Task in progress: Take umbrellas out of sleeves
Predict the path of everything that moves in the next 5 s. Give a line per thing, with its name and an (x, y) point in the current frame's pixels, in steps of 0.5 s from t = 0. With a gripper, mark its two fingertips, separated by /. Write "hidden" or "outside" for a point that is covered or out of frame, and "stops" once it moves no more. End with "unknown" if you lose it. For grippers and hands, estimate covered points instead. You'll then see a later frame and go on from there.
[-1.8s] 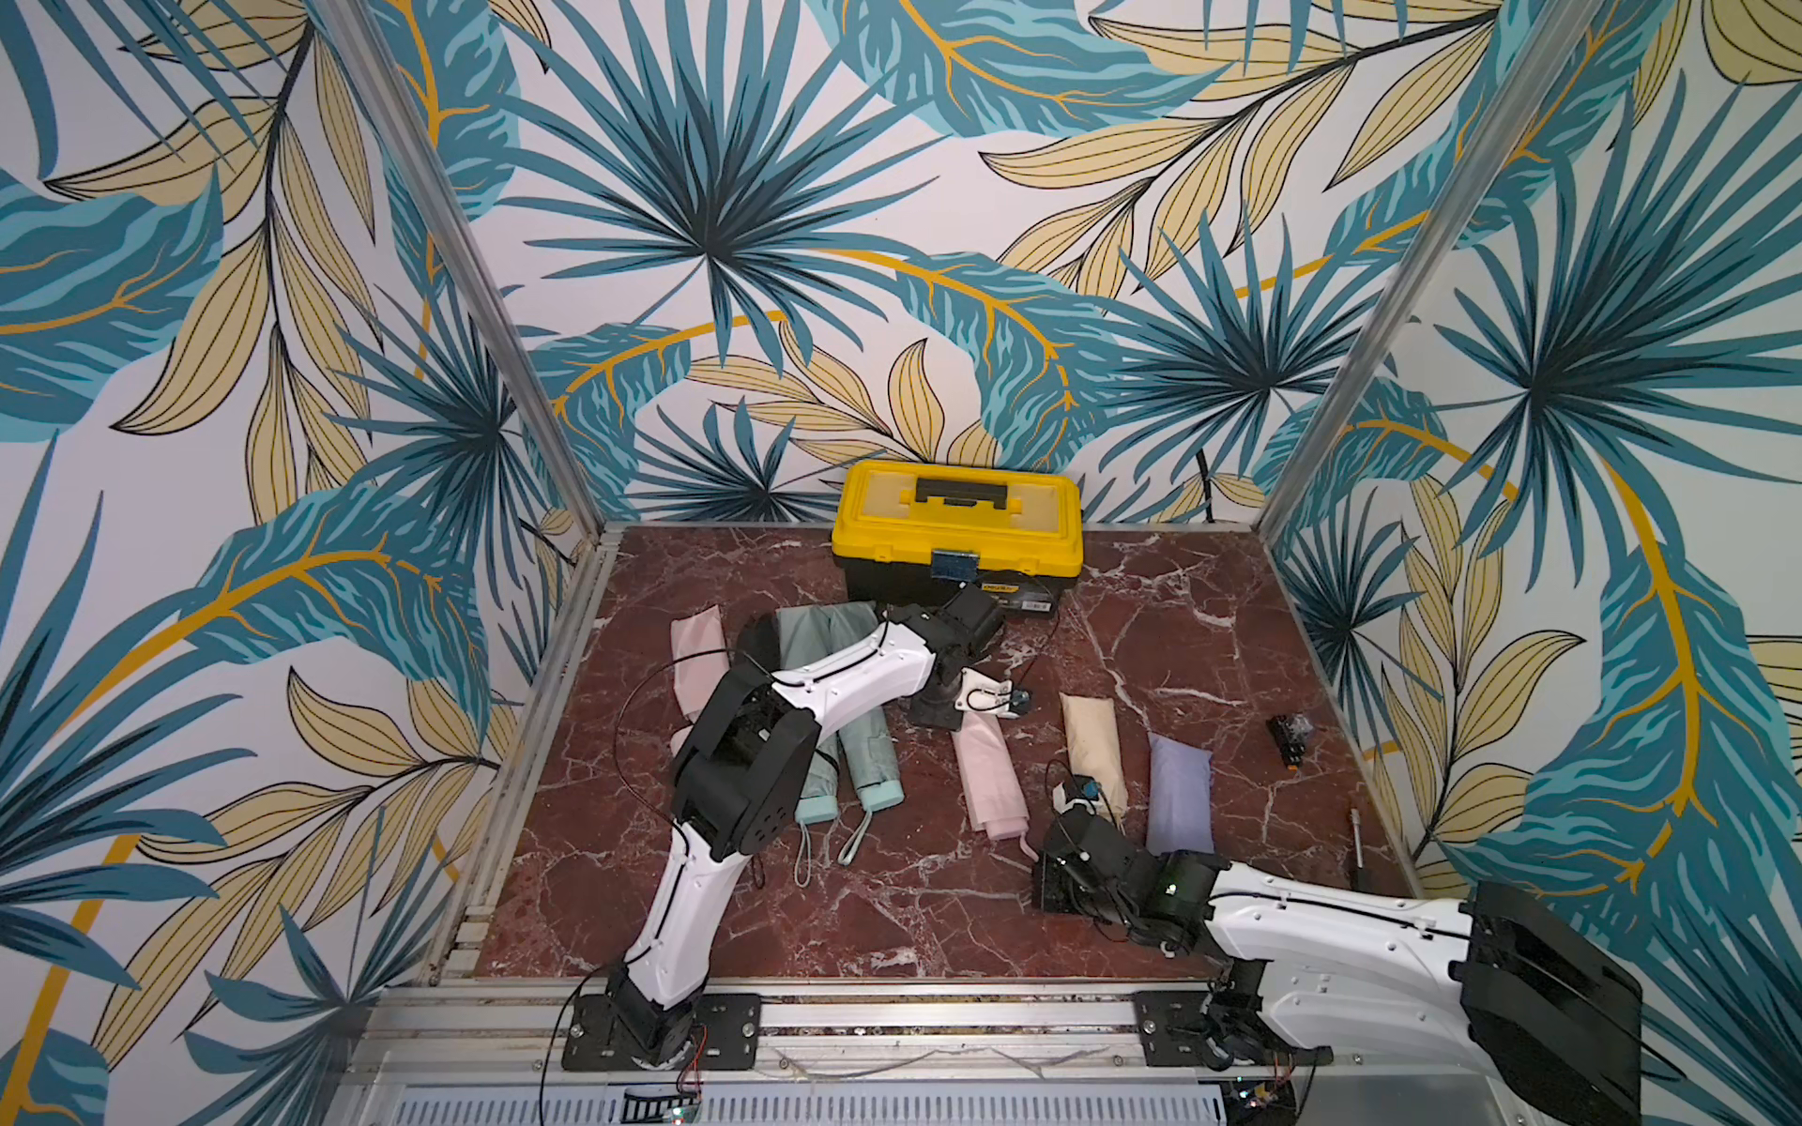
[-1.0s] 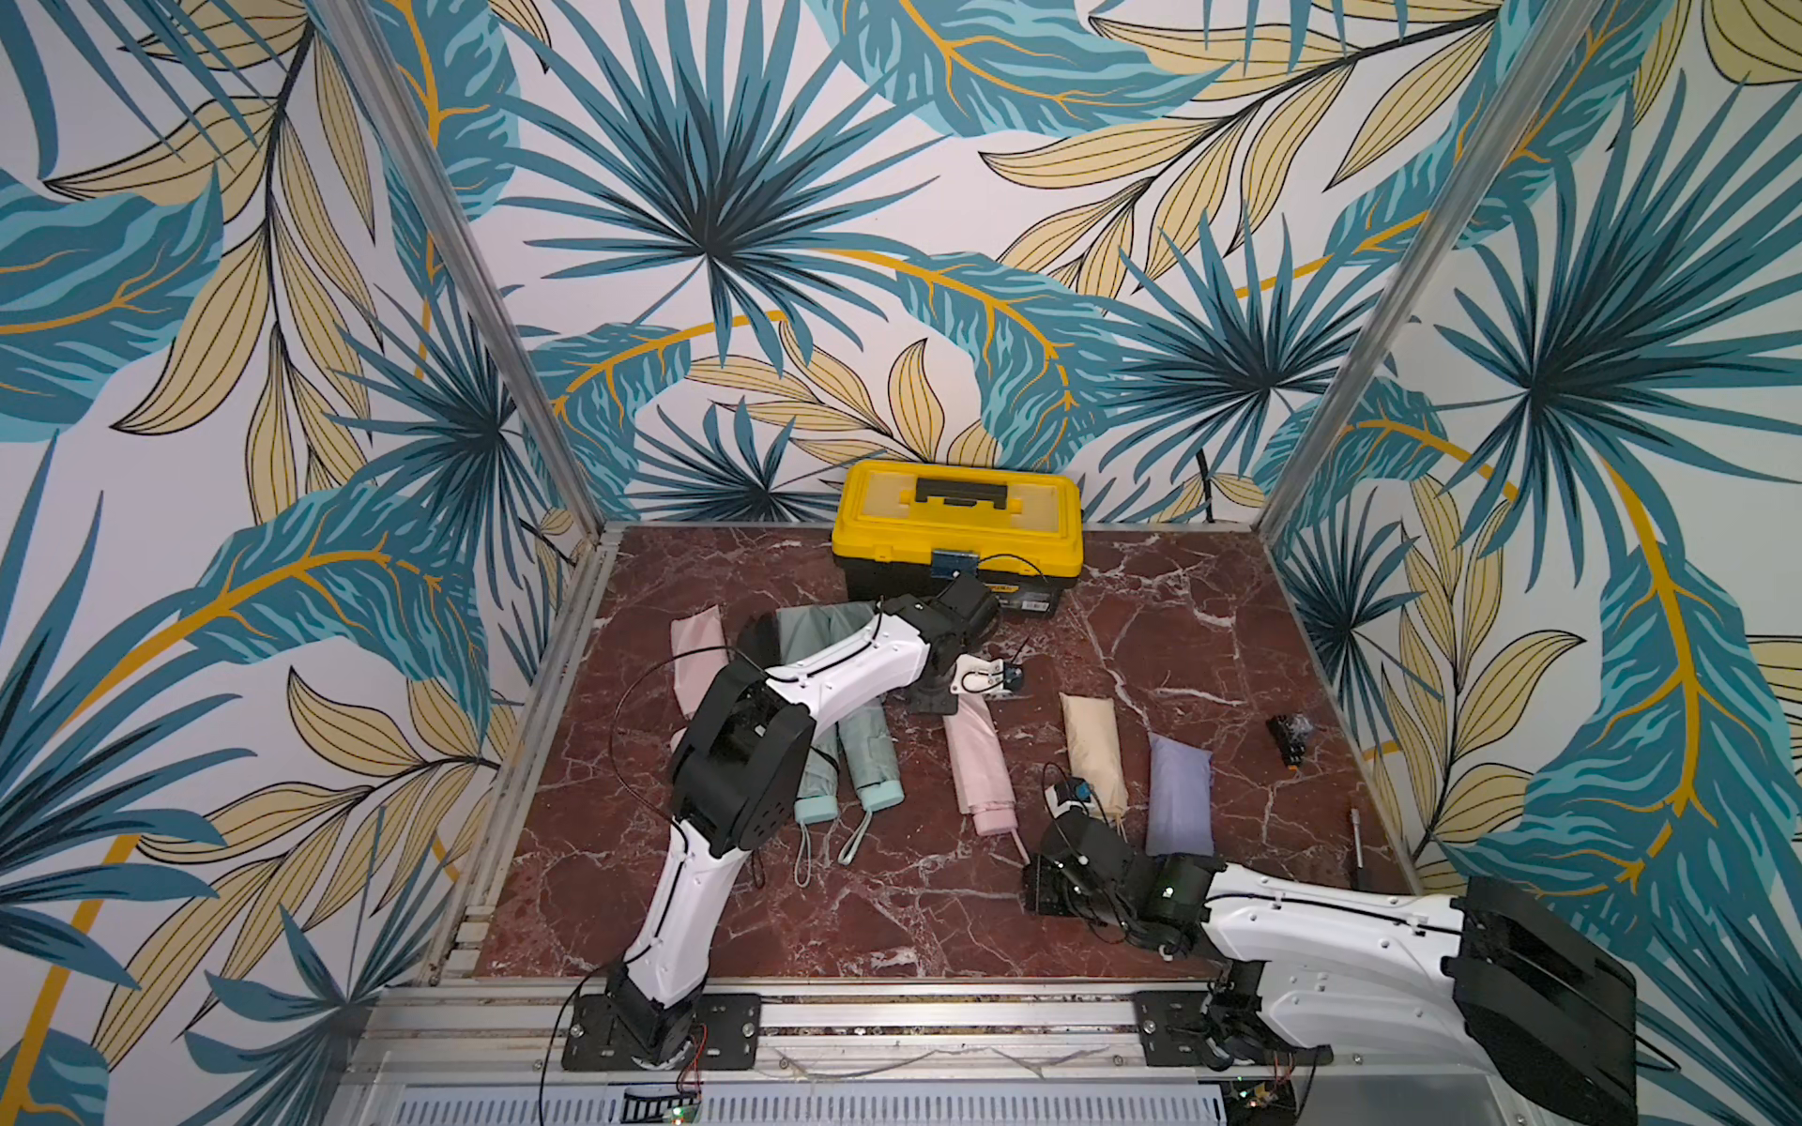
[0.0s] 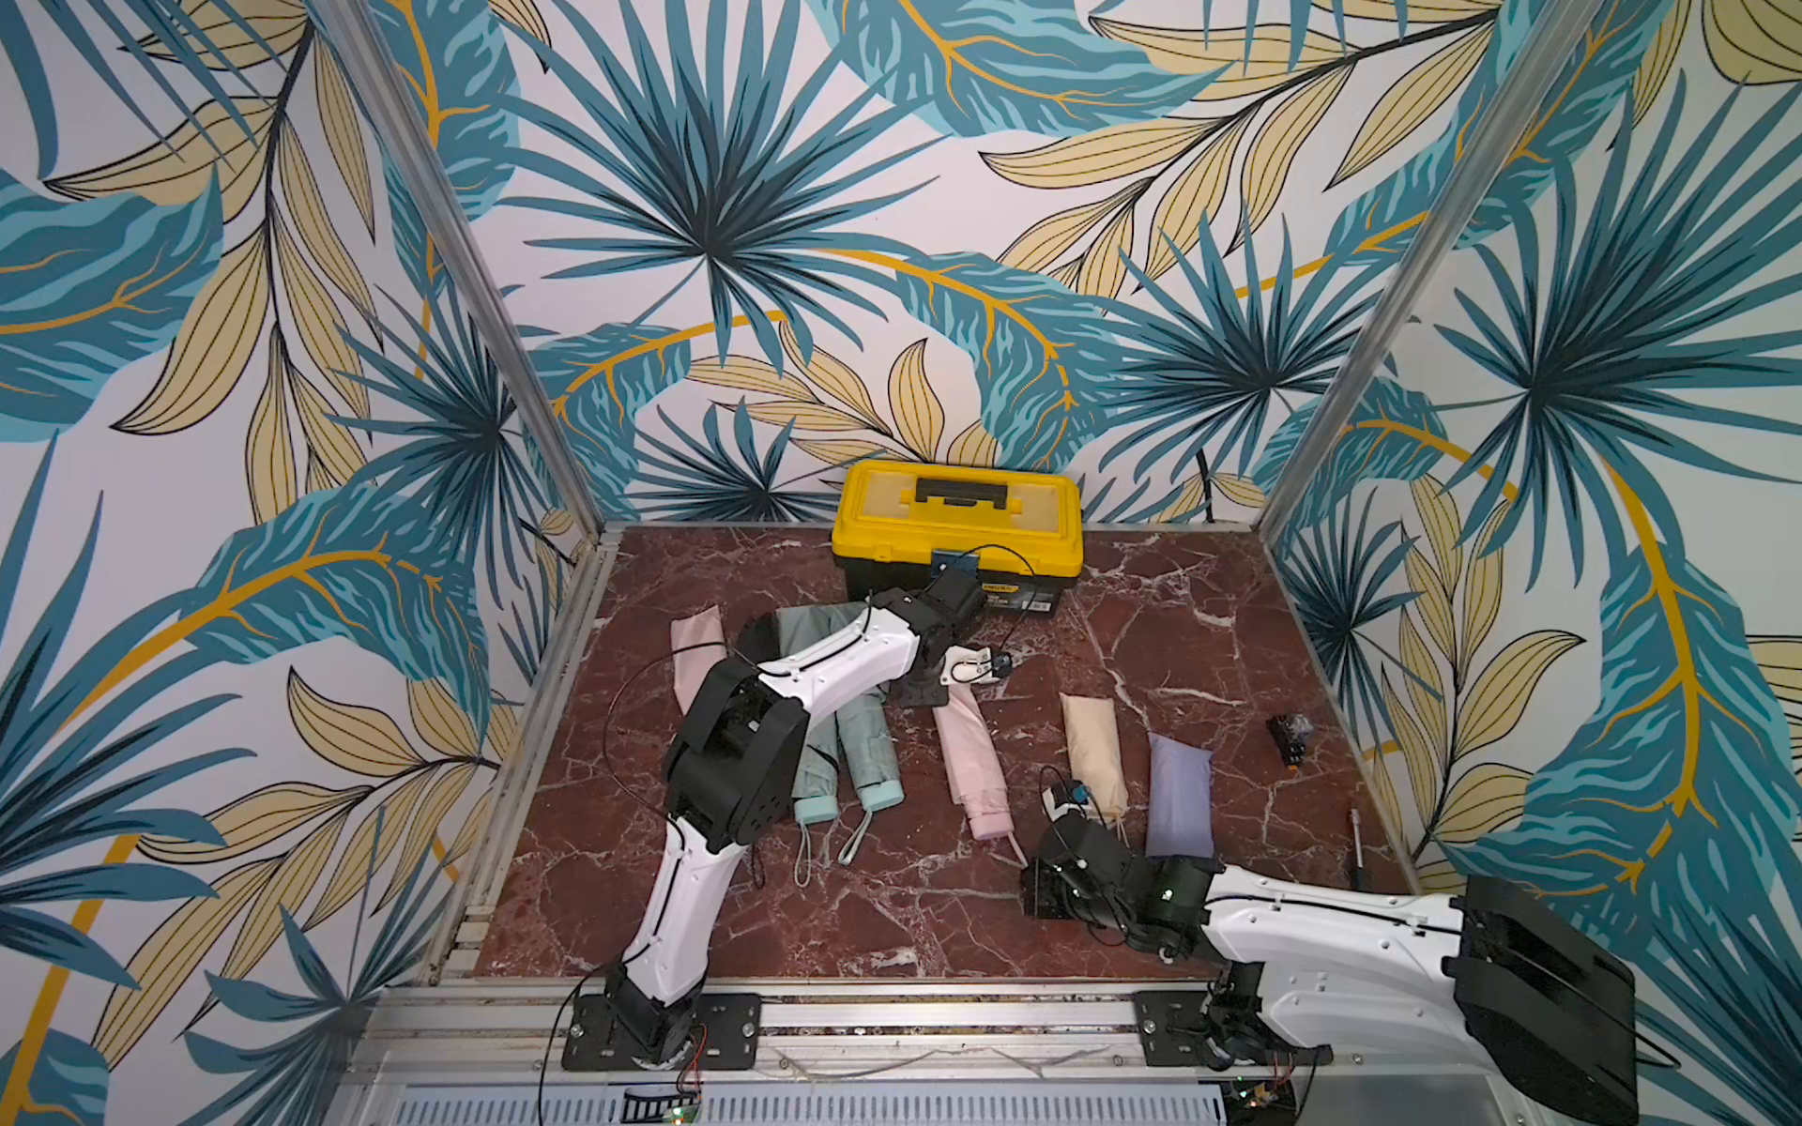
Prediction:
pink umbrella sleeve: (969, 746) (966, 746) (966, 746) (966, 746) (966, 748) (966, 749) (964, 747) (954, 737) (945, 723) (943, 715) (939, 704)
robot's left gripper: (921, 682)/(921, 683) (930, 670)/(931, 697) (974, 663)/(983, 696) (966, 669)/(979, 698) (958, 676)/(971, 698) (957, 687)/(966, 701) (958, 694)/(959, 695) (950, 680)/(950, 680) (945, 662)/(945, 663) (947, 643)/(947, 644) (939, 631)/(940, 632)

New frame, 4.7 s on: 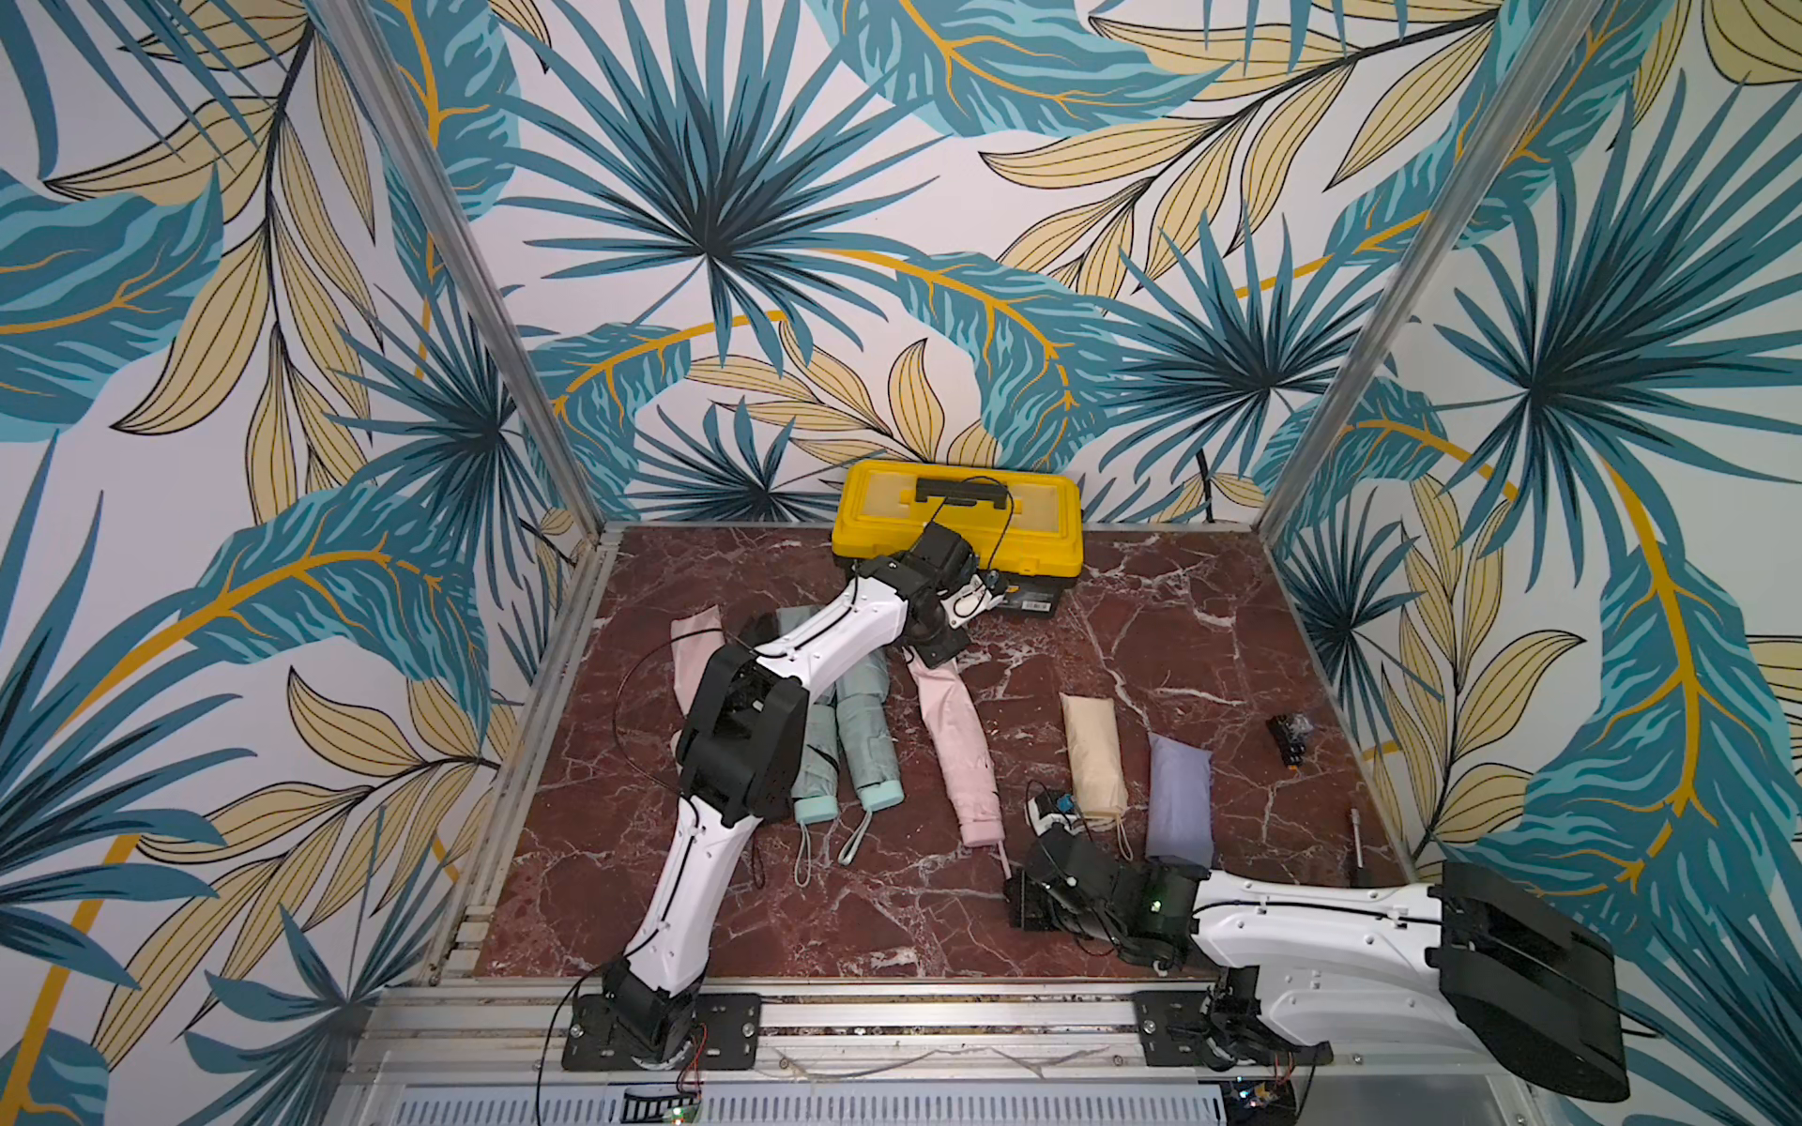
pink umbrella sleeve: (943, 712) (937, 698) (930, 684) (925, 670) (919, 667) stops
robot's left gripper: (945, 641)/(945, 642) (933, 626)/(934, 627) (925, 620)/(926, 621) (923, 598)/(924, 599) (914, 594)/(923, 617) (932, 594)/(951, 622) (856, 689)/(913, 752) (783, 751)/(845, 802) (794, 781)/(853, 827) stops
robot's right gripper: (1007, 892)/(1008, 892) (1000, 891)/(1001, 891) (988, 886)/(989, 886) (982, 884)/(983, 884) (980, 883)/(981, 883) (980, 889)/(1017, 888) (1017, 853)/(1065, 847) (983, 797)/(1030, 792) (957, 783)/(1003, 779) (934, 776)/(974, 774) (913, 765)/(946, 762)

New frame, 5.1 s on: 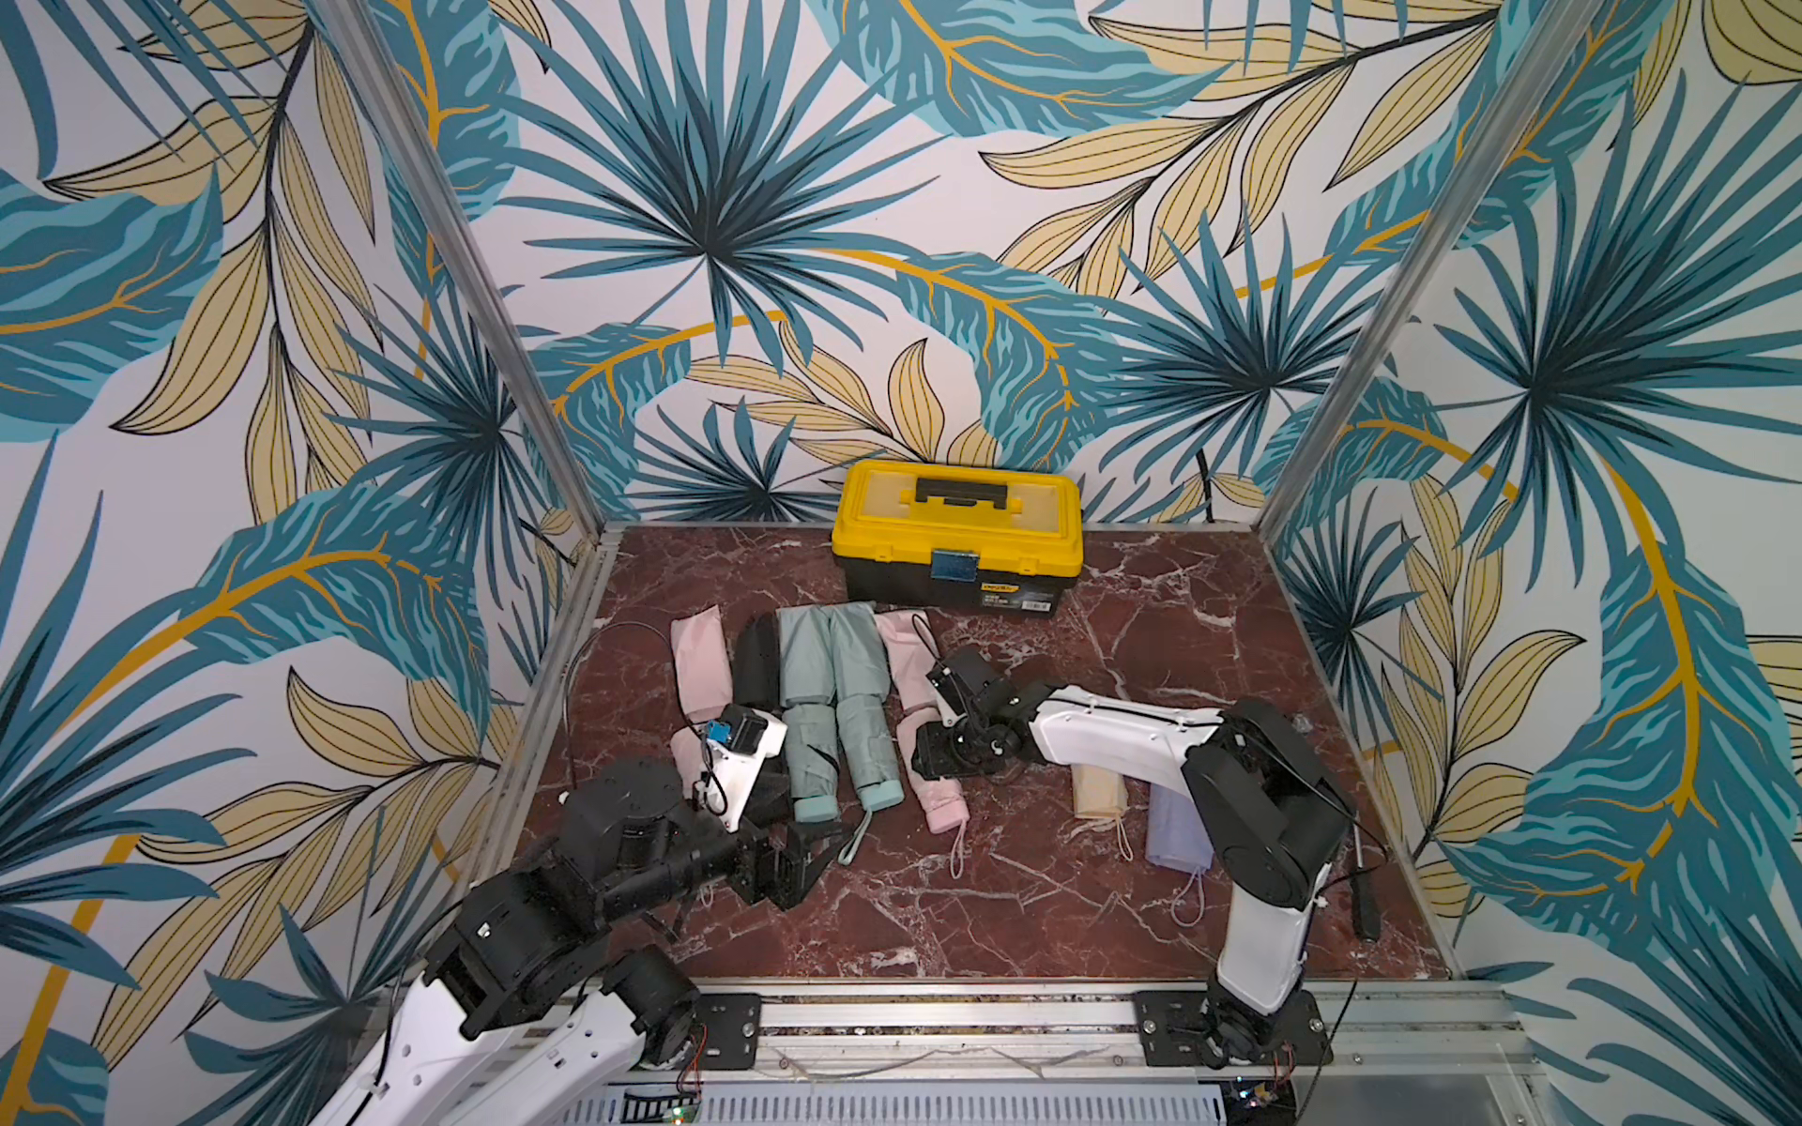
robot's right gripper: (914, 763)/(946, 761) (906, 742)/(932, 745) (907, 745)/(937, 750) (935, 735)/(971, 740) (945, 754)/(986, 762) (934, 763)/(973, 770) (923, 767)/(953, 773) (915, 768)/(945, 769) (915, 769)/(945, 768) (912, 771)/(947, 768) (928, 754)/(966, 751)

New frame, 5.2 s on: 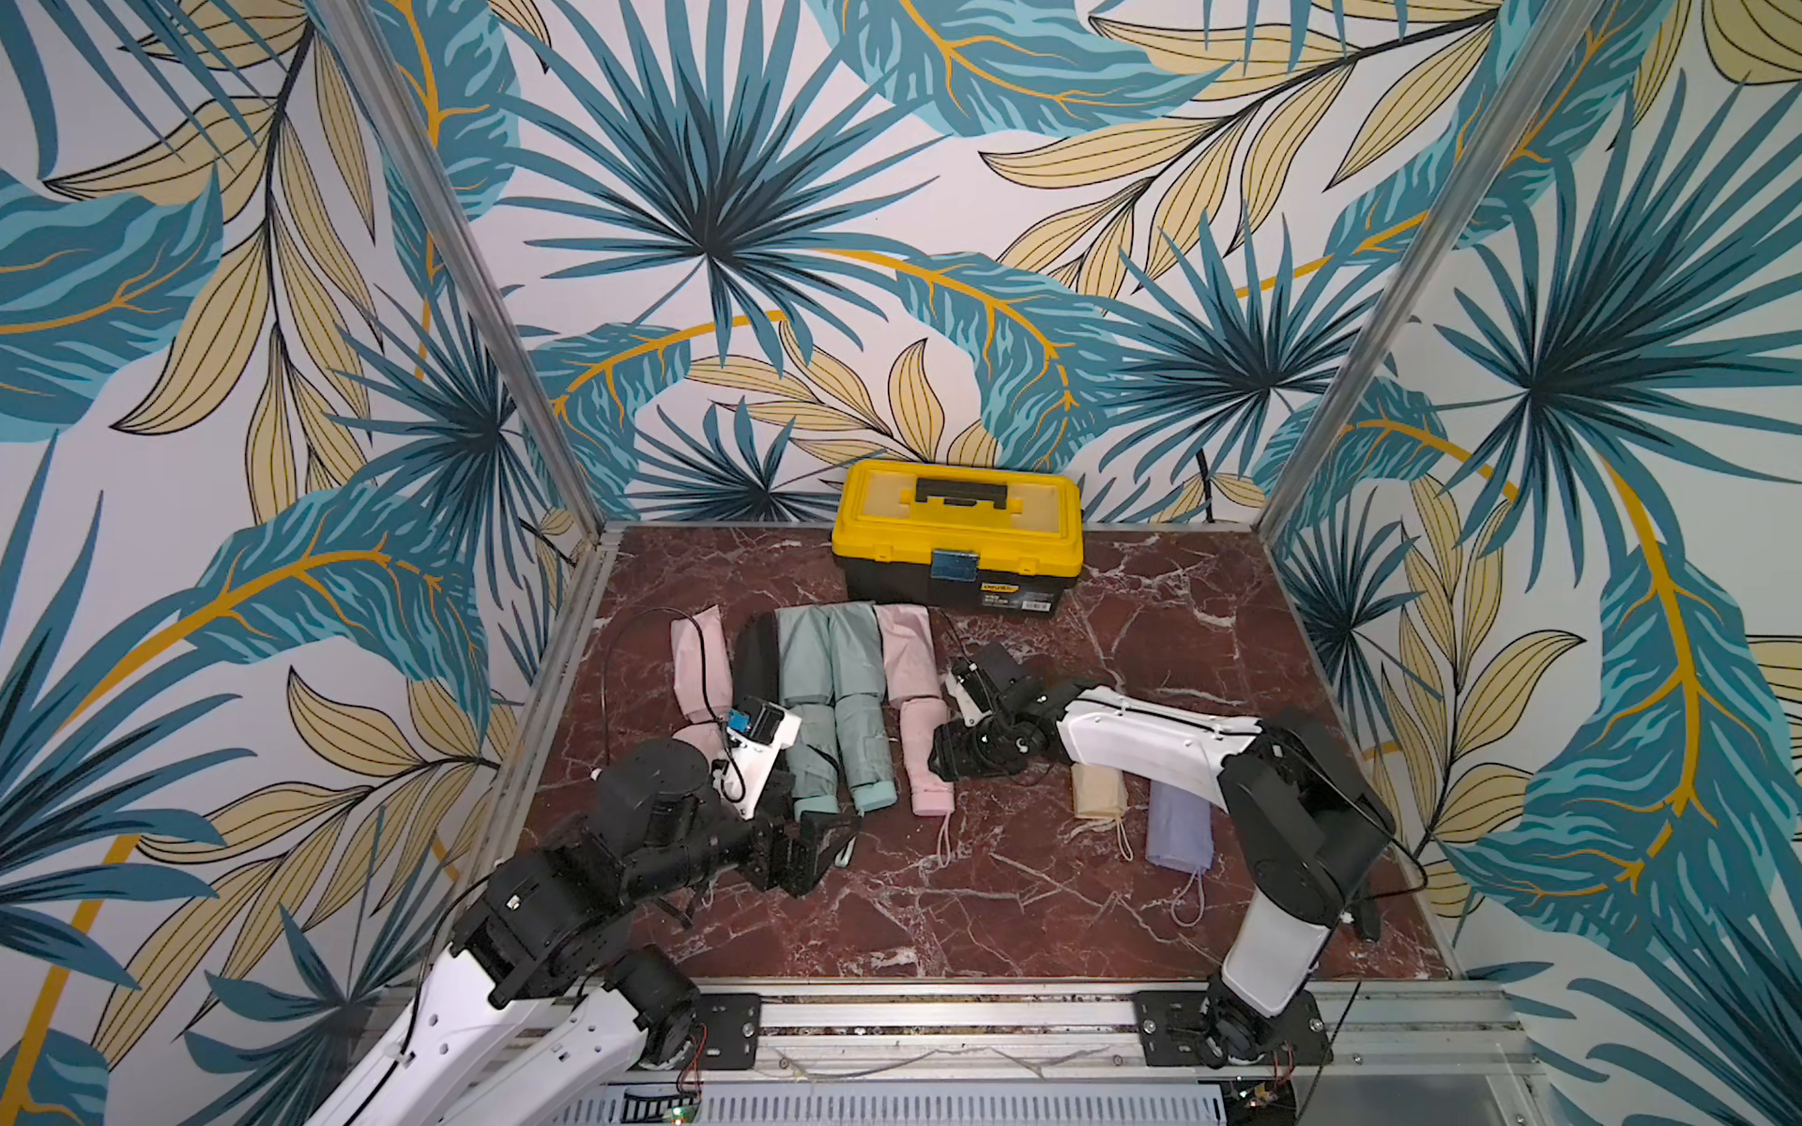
beige sleeved umbrella: (1095, 757) (1095, 757) (1095, 757) (1095, 757) (1095, 757) (1091, 754) (1066, 743) stops
robot's left gripper: (799, 783)/(860, 822) (799, 783)/(860, 822) (799, 783)/(860, 822) (803, 781)/(866, 818) (859, 751)/(922, 783) (869, 696)/(937, 720) (911, 686)/(972, 724) (930, 695)/(985, 738) stops
robot's right gripper: (930, 765)/(968, 762) (916, 757)/(950, 755) (906, 758)/(938, 756) (977, 731)/(1022, 731) (1070, 754)/(1118, 767) (1067, 760)/(1104, 768) (1026, 768)/(1059, 771) (1025, 765)/(1057, 764) (1049, 763)/(1090, 763) (1022, 728)/(1068, 742) (1025, 736)/(1059, 743)

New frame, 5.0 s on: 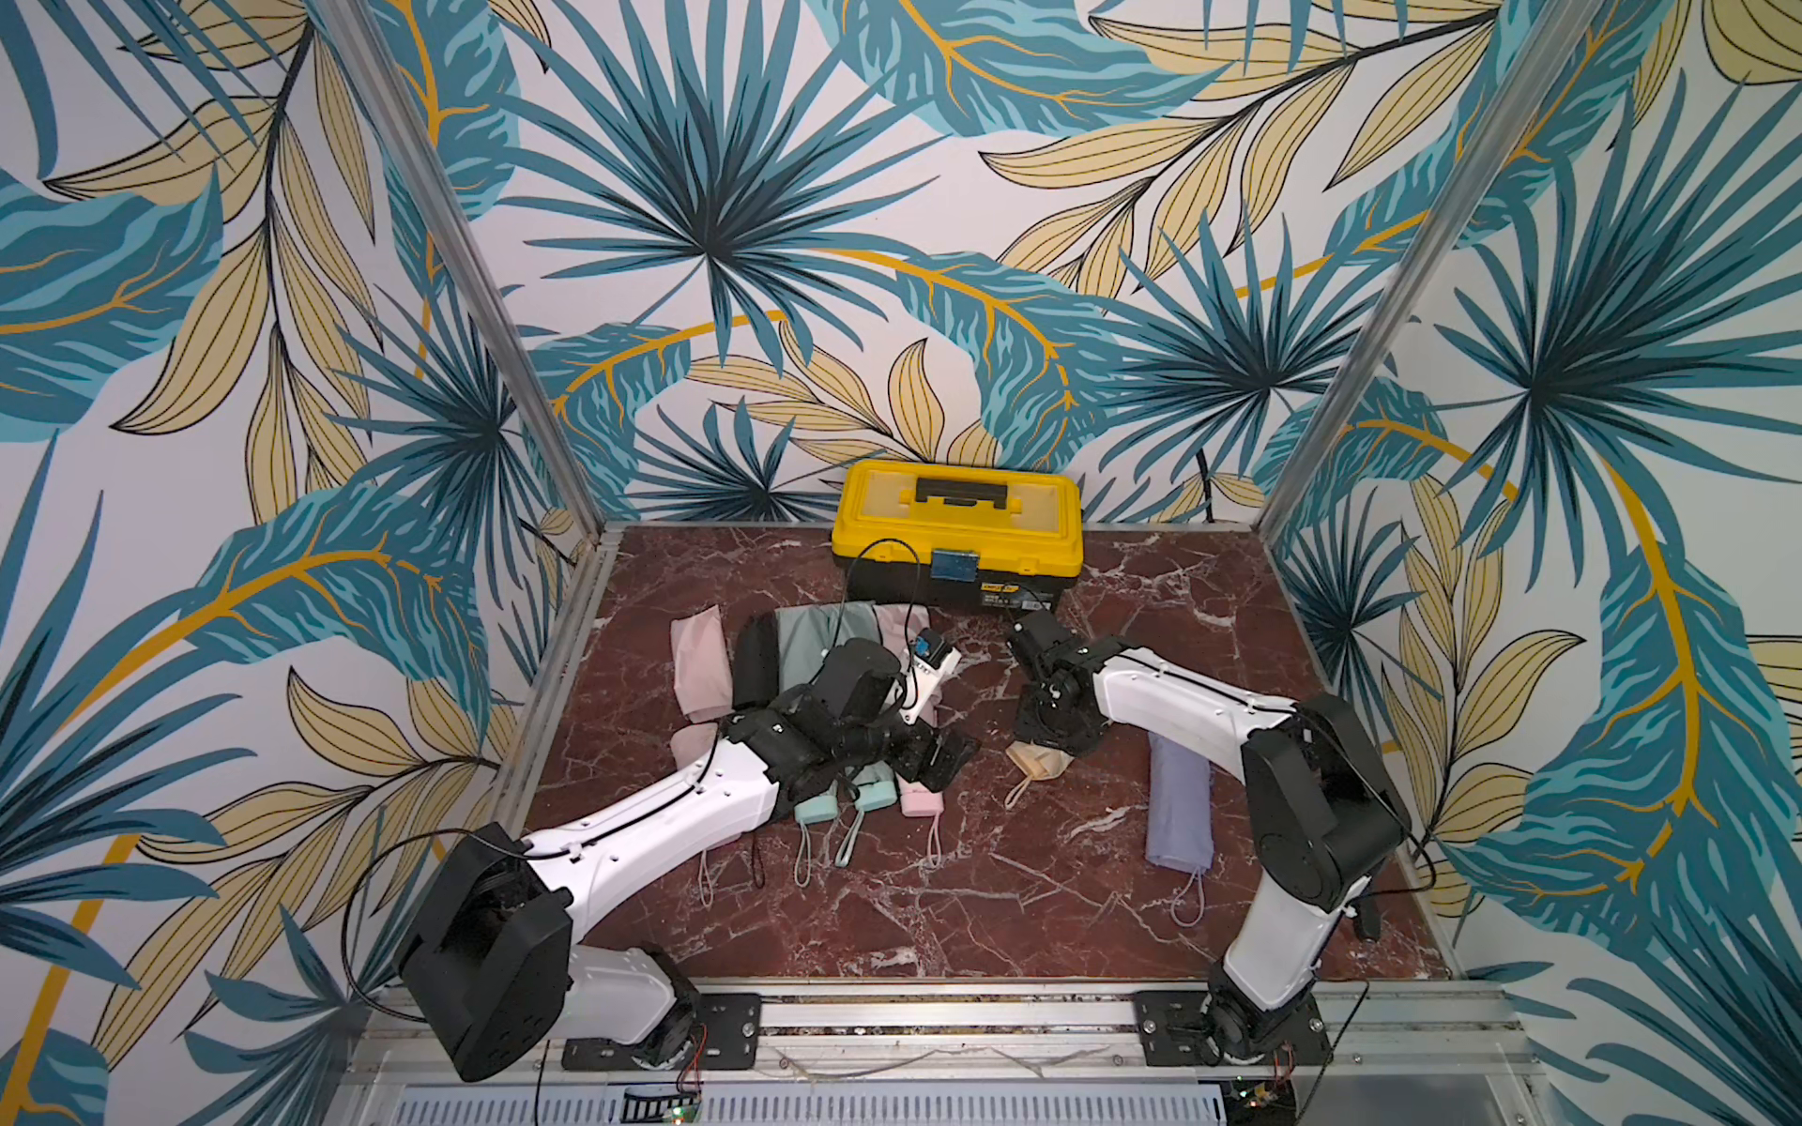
beige sleeved umbrella: (1062, 732) (1036, 754) (1036, 754) (1035, 754) (1032, 752) (1024, 745) stops
robot's left gripper: (923, 704)/(978, 748) (919, 710)/(975, 751) (909, 712)/(966, 754) (903, 713)/(960, 756) (901, 716)/(959, 759) (903, 721)/(960, 763) (904, 721)/(960, 763) (908, 720)/(964, 763) (906, 741)/(962, 776) (914, 741)/(968, 778) (987, 700)/(1015, 767)
robot's right gripper: (1027, 733)/(1062, 742) (1010, 780)/(1038, 772) (1021, 792)/(1060, 775) (1017, 726)/(1079, 745) (1009, 749)/(1056, 773) (1001, 750)/(1040, 750) (1001, 747)/(1042, 730) (1007, 717)/(1060, 705) (1016, 731)/(1086, 741) (1014, 749)/(1079, 770) (1045, 800)/(1109, 808)

